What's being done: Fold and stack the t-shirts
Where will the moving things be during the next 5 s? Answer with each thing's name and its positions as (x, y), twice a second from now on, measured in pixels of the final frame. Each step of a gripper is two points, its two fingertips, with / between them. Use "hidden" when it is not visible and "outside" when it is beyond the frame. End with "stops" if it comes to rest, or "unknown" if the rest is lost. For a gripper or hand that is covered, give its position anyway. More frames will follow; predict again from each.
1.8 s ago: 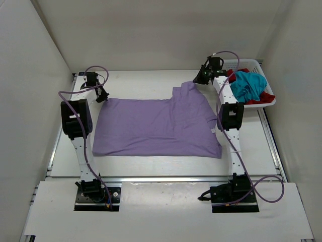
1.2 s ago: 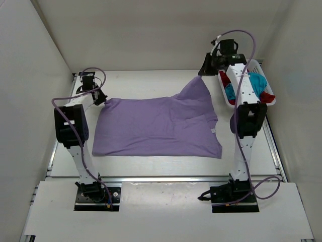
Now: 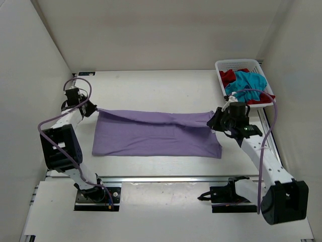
robot's left gripper: (96, 108)/(96, 108) (95, 113)/(95, 113) (94, 120)/(95, 118) (125, 118)/(125, 118) (143, 132)/(143, 132) (142, 135)/(142, 135) (144, 134)/(144, 134) (145, 125)/(146, 124) (152, 130)/(152, 130) (162, 140)/(163, 140) (152, 137)/(153, 137)
robot's right gripper: (207, 123)/(208, 123) (212, 138)/(213, 138) (210, 143)/(212, 144) (190, 126)/(194, 127) (186, 128)/(191, 128) (187, 129)/(188, 130) (180, 141)/(182, 141) (175, 145)/(178, 145) (187, 149)/(189, 149) (210, 115)/(214, 117) (213, 117)/(214, 118)

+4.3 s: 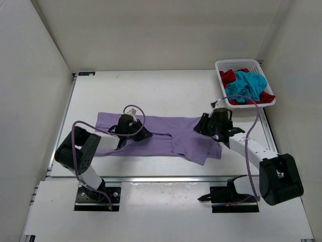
purple t-shirt: (157, 137) (157, 137) (157, 136) (157, 136) (156, 136) (156, 134) (150, 121) (147, 116) stops
robot's left gripper: (151, 135)/(152, 134) (160, 139)/(160, 139) (147, 139)/(147, 138) (144, 140)/(144, 139) (144, 126)/(145, 125) (125, 131)/(125, 130) (123, 120)/(124, 118) (134, 134)/(134, 134) (137, 135)/(137, 135) (131, 131)/(132, 131) (134, 133)/(135, 133)
robot's right gripper: (194, 129)/(198, 130) (212, 117)/(217, 119) (214, 116)/(215, 116) (213, 110)/(215, 111) (208, 104)/(210, 105) (193, 129)/(194, 129) (177, 92)/(178, 93) (180, 68)/(181, 69) (180, 94)/(182, 94) (152, 136)/(158, 136) (156, 131)/(157, 131)

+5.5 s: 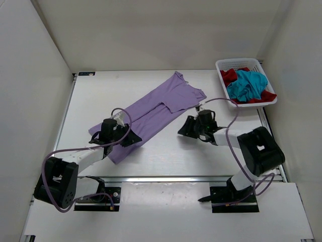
purple t-shirt: (147, 116) (147, 116) (164, 124) (165, 125) (163, 123) (162, 118) (163, 118) (163, 118) (164, 119) (167, 120) (167, 120)
robot's left gripper: (140, 140)/(141, 139) (135, 131)/(136, 131) (137, 134)/(138, 133) (135, 136)/(137, 136) (131, 139)/(133, 139) (126, 150)/(130, 149) (140, 160)/(140, 160) (126, 156)/(135, 153) (133, 159)/(139, 157) (141, 164)/(144, 163) (144, 170)/(144, 170)
robot's right gripper: (178, 132)/(183, 134) (149, 133)/(151, 134) (180, 132)/(184, 133) (194, 100)/(200, 103) (186, 92)/(188, 93) (185, 84)/(191, 84) (189, 124)/(196, 124) (182, 157)/(188, 158) (189, 157)/(190, 157) (191, 161)/(195, 162) (188, 169)/(189, 170)

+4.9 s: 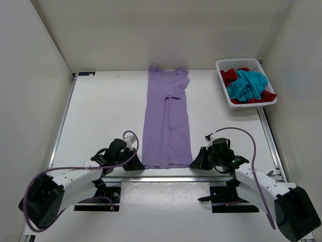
purple t-shirt: (167, 120) (167, 115) (167, 107) (168, 105) (168, 105) (168, 105) (167, 105) (167, 105) (166, 110) (164, 121) (163, 121)
robot's left gripper: (144, 168)/(144, 168) (144, 148)/(144, 148) (147, 111)/(147, 111) (146, 112)/(148, 111) (158, 116)/(159, 116) (152, 135)/(153, 135) (138, 133)/(143, 131) (143, 137)/(146, 136) (146, 136)/(146, 136) (141, 148)/(141, 148) (138, 133)/(138, 133)
robot's right gripper: (190, 166)/(191, 166) (192, 149)/(193, 149) (191, 110)/(192, 111) (189, 106)/(192, 107) (179, 101)/(180, 101) (170, 112)/(171, 112) (177, 119)/(182, 120) (190, 133)/(196, 136) (190, 134)/(190, 135) (188, 143)/(189, 143) (188, 133)/(189, 133)

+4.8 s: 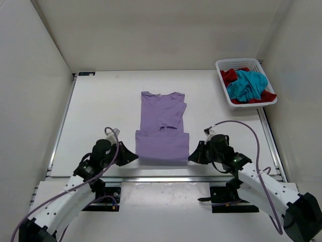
purple t-shirt: (163, 128) (162, 114) (162, 106) (162, 103) (154, 97) (132, 93) (103, 95) (95, 94) (94, 93) (92, 93) (90, 93)
robot's left gripper: (137, 156)/(137, 156) (140, 103)/(140, 103) (135, 95)/(138, 93) (133, 109)/(140, 103) (147, 99)/(147, 99) (90, 91)/(90, 91) (83, 107)/(83, 106) (79, 97)/(79, 97) (124, 100)/(124, 100) (113, 91)/(113, 91) (112, 84)/(114, 81)
robot's right gripper: (188, 158)/(189, 158) (186, 95)/(186, 96) (182, 79)/(187, 81) (176, 71)/(183, 72) (172, 69)/(179, 69) (172, 72)/(179, 72) (169, 74)/(176, 74) (170, 76)/(171, 76) (174, 67)/(175, 67) (184, 65)/(185, 65) (199, 59)/(200, 59)

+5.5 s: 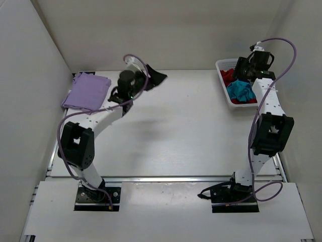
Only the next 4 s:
red t-shirt: (246, 87) (246, 87) (244, 75) (245, 53) (214, 75) (176, 94) (149, 107) stops
teal t-shirt: (248, 85) (248, 85) (254, 81) (260, 86) (255, 88) stops
robot's left gripper: (157, 79)/(165, 75) (160, 139)/(170, 138) (157, 140)/(167, 139) (157, 143)/(166, 141) (142, 136)/(149, 132) (131, 131)/(139, 128) (131, 123)/(141, 119) (129, 117)/(140, 111) (136, 111)/(139, 109)
robot's right gripper: (232, 75)/(240, 77) (228, 67)/(238, 69) (234, 64)/(236, 65) outside outside (163, 30)/(165, 29) (181, 67)/(182, 67) (195, 113)/(200, 113) (179, 134)/(190, 133)

